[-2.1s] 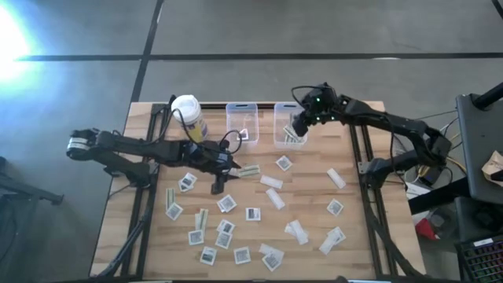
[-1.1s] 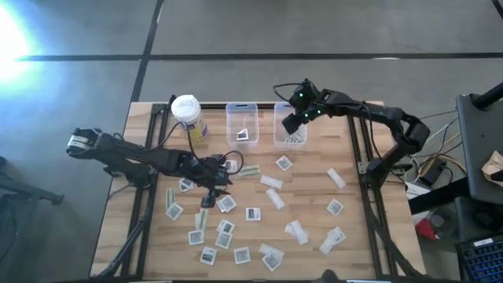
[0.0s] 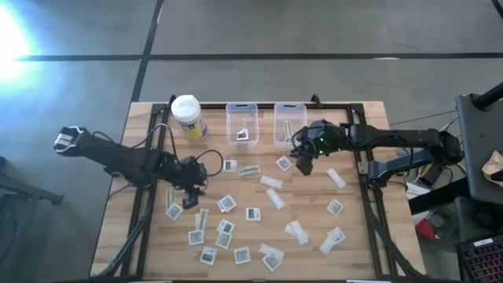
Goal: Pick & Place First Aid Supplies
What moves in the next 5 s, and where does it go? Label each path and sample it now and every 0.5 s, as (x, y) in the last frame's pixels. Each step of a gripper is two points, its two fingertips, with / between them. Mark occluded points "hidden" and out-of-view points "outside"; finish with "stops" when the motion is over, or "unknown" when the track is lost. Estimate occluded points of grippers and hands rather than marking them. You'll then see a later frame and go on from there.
robot's left gripper: (204, 186)/(205, 194) (198, 177)/(199, 186) (218, 172)/(218, 180) (223, 168)/(222, 176) (224, 165)/(223, 172) (223, 169)/(222, 174) (224, 170)/(224, 172) (227, 170)/(227, 170) (228, 164)/(228, 164) (228, 160)/(228, 162) (226, 161)/(227, 169)

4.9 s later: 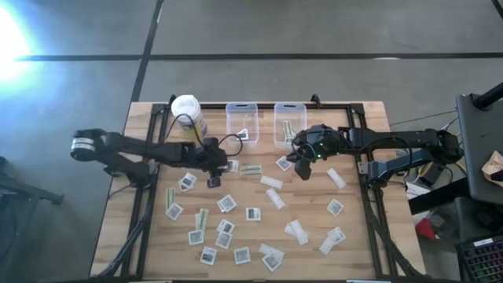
square white wipe packet: (232, 166) (233, 166) (234, 163) (235, 159) (237, 150) (239, 118) (243, 127) (246, 132) stops
robot's left gripper: (227, 161)/(227, 169) (227, 165)/(228, 172) (224, 168)/(224, 174) (227, 168)/(227, 168) (234, 148)/(234, 148) (236, 122)/(236, 122) (237, 124)/(237, 124) (236, 120)/(240, 126) (231, 125)/(235, 133) (226, 153)/(229, 161) (223, 165)/(225, 173)
robot's right gripper: (287, 160)/(287, 158) (287, 160)/(287, 158) (287, 160)/(287, 158) (287, 162)/(287, 160) (287, 165)/(287, 163) (287, 170)/(287, 168) (287, 170)/(287, 168) (286, 173)/(286, 171) (278, 182)/(278, 180) (272, 187)/(272, 185) (296, 179)/(297, 177)

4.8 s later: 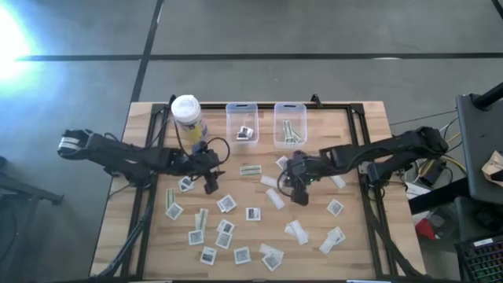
white wrapped bandage: (336, 178) (336, 178) (336, 178) (336, 178) (336, 178) (335, 179) (334, 179) (325, 174) (314, 167) (301, 149) (294, 135)
robot's right gripper: (286, 185)/(286, 182) (310, 174)/(312, 172) (320, 174)/(324, 171) (327, 174)/(332, 171) (328, 175)/(333, 172) (328, 175)/(332, 173) (330, 173)/(330, 173) (322, 170)/(322, 170) (306, 164)/(306, 164) (286, 148)/(286, 148) (284, 113)/(284, 113)

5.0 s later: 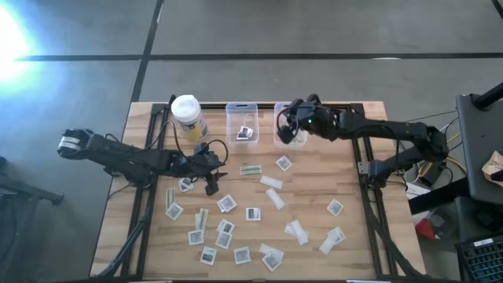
robot's left gripper: (225, 164)/(227, 172) (225, 164)/(227, 172) (225, 164)/(227, 172) (225, 165)/(227, 173) (224, 165)/(226, 173) (225, 165)/(227, 173) (221, 165)/(223, 173) (208, 178)/(211, 185) (189, 190)/(193, 197) (176, 202)/(182, 207) (175, 205)/(181, 209)
robot's right gripper: (284, 113)/(284, 113) (293, 112)/(293, 112) (292, 121)/(292, 121) (287, 123)/(287, 123) (285, 122)/(285, 122) (285, 121)/(289, 119) (287, 128)/(291, 125) (286, 146)/(290, 142) (286, 150)/(288, 146) stops

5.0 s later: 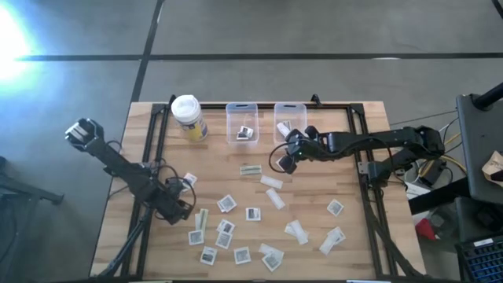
square white wipe packet: hidden hidden hidden hidden hidden hidden hidden hidden (231, 149) (238, 135) (244, 125)
robot's left gripper: (175, 205)/(181, 209) (175, 209)/(181, 214) (177, 206)/(182, 212) (178, 204)/(181, 211) (179, 206)/(180, 208) (182, 207)/(183, 209) (193, 200)/(193, 202) (211, 176)/(212, 178) (230, 143)/(231, 144) (238, 118)/(239, 119) (244, 119)/(245, 120)

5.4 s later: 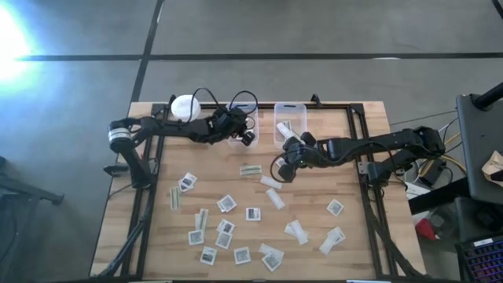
robot's left gripper: (244, 120)/(246, 122) (241, 117)/(247, 123) (233, 119)/(238, 126) (231, 148)/(235, 157) (229, 158)/(233, 166) (229, 157)/(233, 166) (229, 158)/(233, 166) (226, 169)/(229, 178) stops
robot's right gripper: (282, 157)/(284, 155) (282, 159)/(283, 157) (282, 167)/(283, 165) (286, 191)/(286, 188) (305, 208)/(305, 206) (299, 217)/(300, 213) (292, 226)/(292, 220) (296, 227)/(296, 220) (296, 228)/(295, 221) (299, 226)/(298, 219) (298, 222)/(298, 219)

